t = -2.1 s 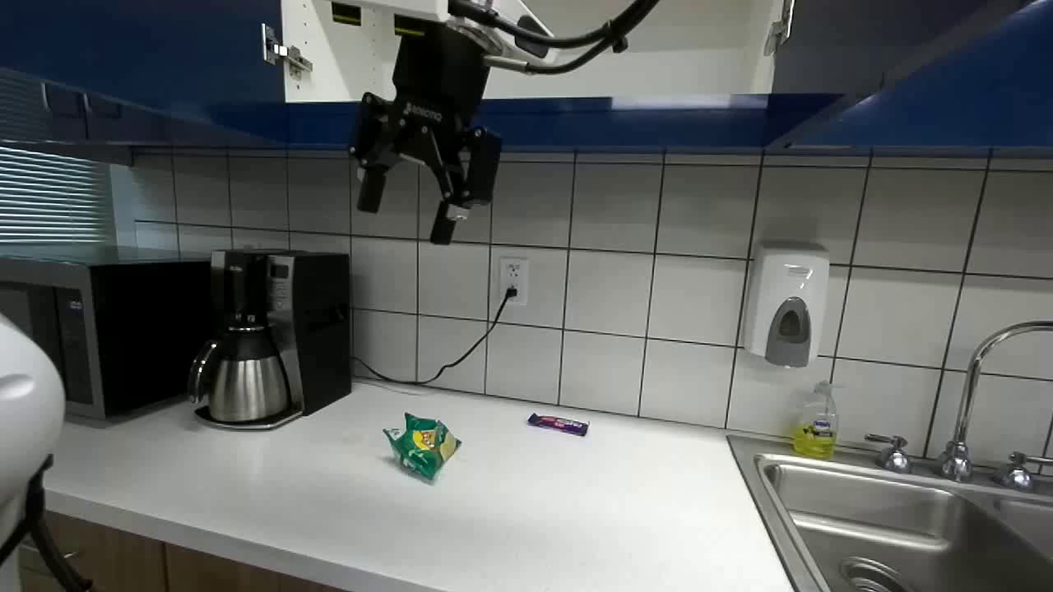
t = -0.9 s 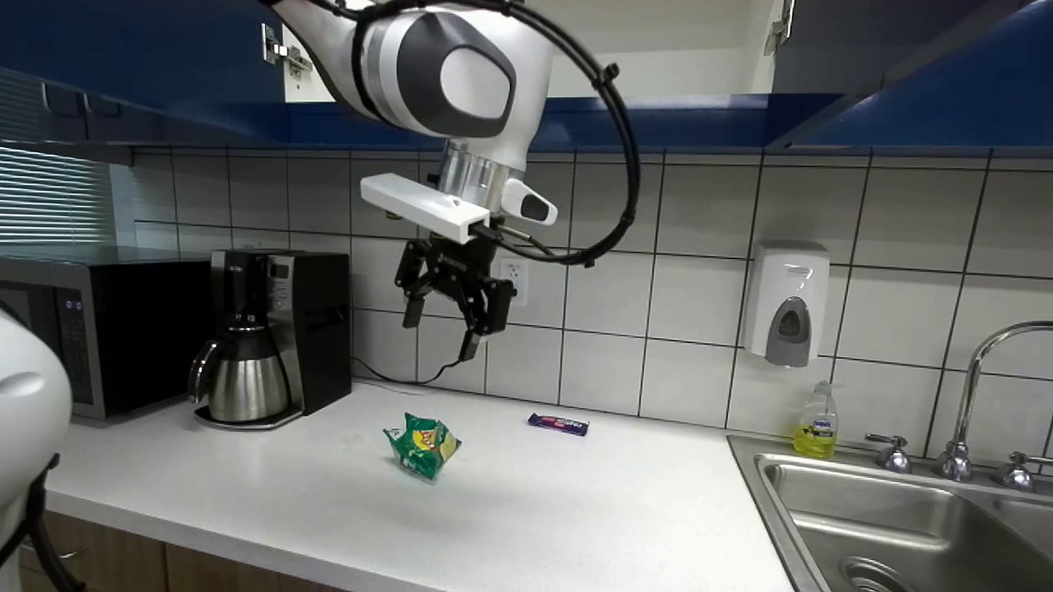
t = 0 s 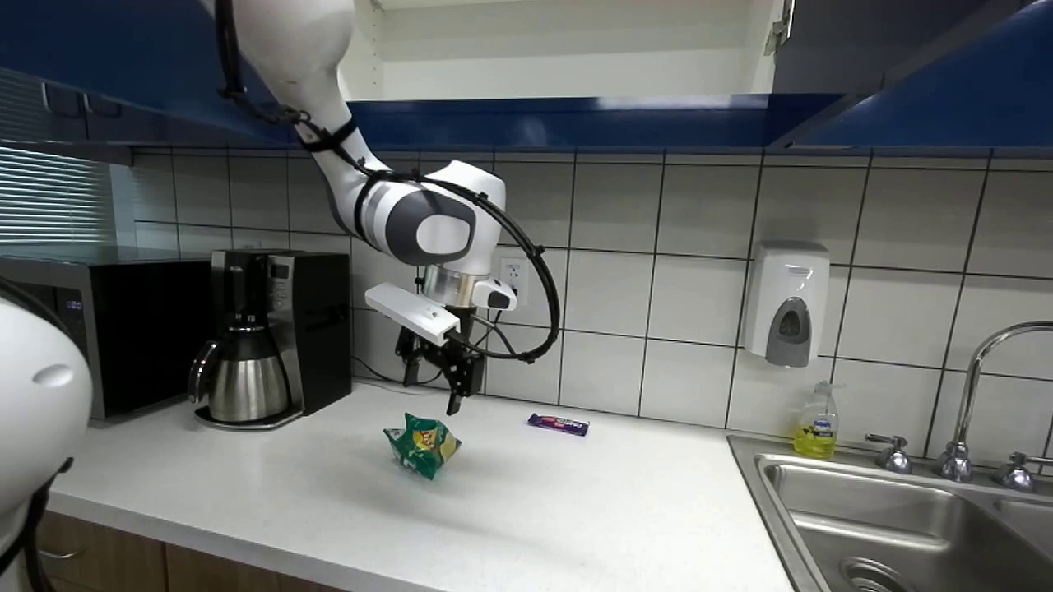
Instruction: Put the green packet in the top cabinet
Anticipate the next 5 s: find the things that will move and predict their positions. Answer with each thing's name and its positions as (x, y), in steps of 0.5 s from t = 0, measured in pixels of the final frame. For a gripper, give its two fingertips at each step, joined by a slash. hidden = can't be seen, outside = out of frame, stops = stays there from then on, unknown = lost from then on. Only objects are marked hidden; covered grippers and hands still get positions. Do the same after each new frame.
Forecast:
green chip packet: (423, 446) (423, 446) (423, 446) (423, 446) (423, 446) (424, 446) (424, 445) (429, 440) (429, 428) (421, 414) (411, 371)
gripper: (452, 411)/(409, 387) (459, 426)/(420, 404) (458, 431)/(421, 410) (454, 437)/(417, 417) (450, 441)/(425, 427) (438, 439)/(434, 437) (438, 439)/(438, 438) (444, 434)/(444, 434) (444, 418)/(444, 418) (438, 408)/(438, 408) (433, 369)/(432, 369)

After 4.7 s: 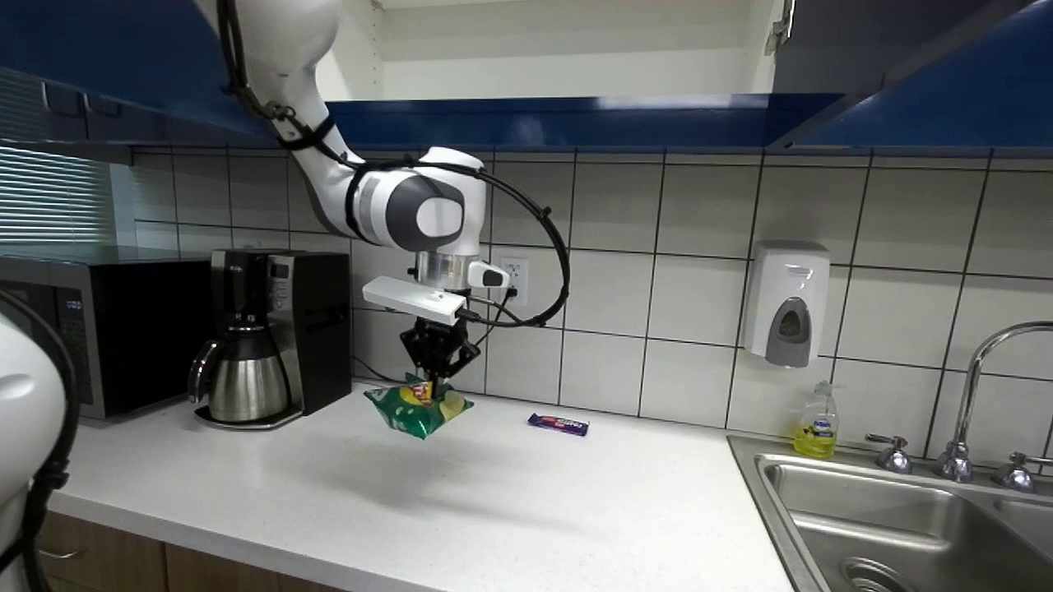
green chip packet: (418, 406) (404, 340) (382, 232) (376, 128) (372, 48) (399, 37) (426, 48) (442, 60) (454, 72) (459, 81) (463, 89)
gripper: (436, 397)/(435, 396) (427, 332)/(426, 332) (405, 223)/(405, 223) (398, 115)/(398, 115) (391, 32)/(391, 32) (414, 12)/(414, 12) (441, 34)/(440, 34) (454, 48)/(454, 48) (467, 59)/(466, 59) (477, 74)/(476, 74) (490, 77)/(471, 76)

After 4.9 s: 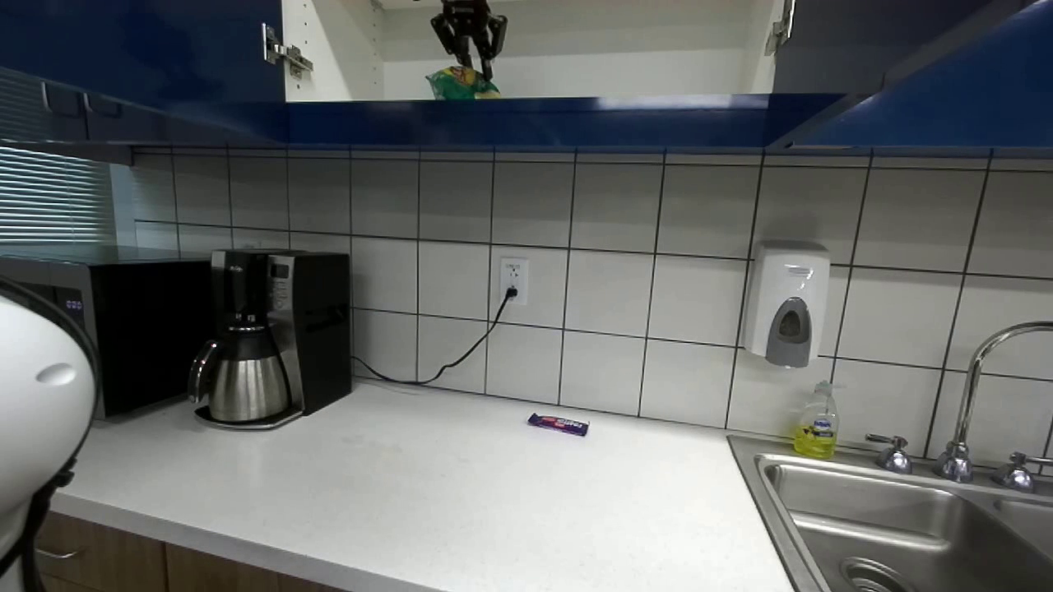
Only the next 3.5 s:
gripper: (489, 78)/(472, 78) (499, 63)/(459, 61) (496, 32)/(452, 31) (480, 10)/(432, 8) (436, 5)/(381, 2) (413, 61)/(355, 55) (407, 146)/(344, 138) (401, 222)/(333, 214)

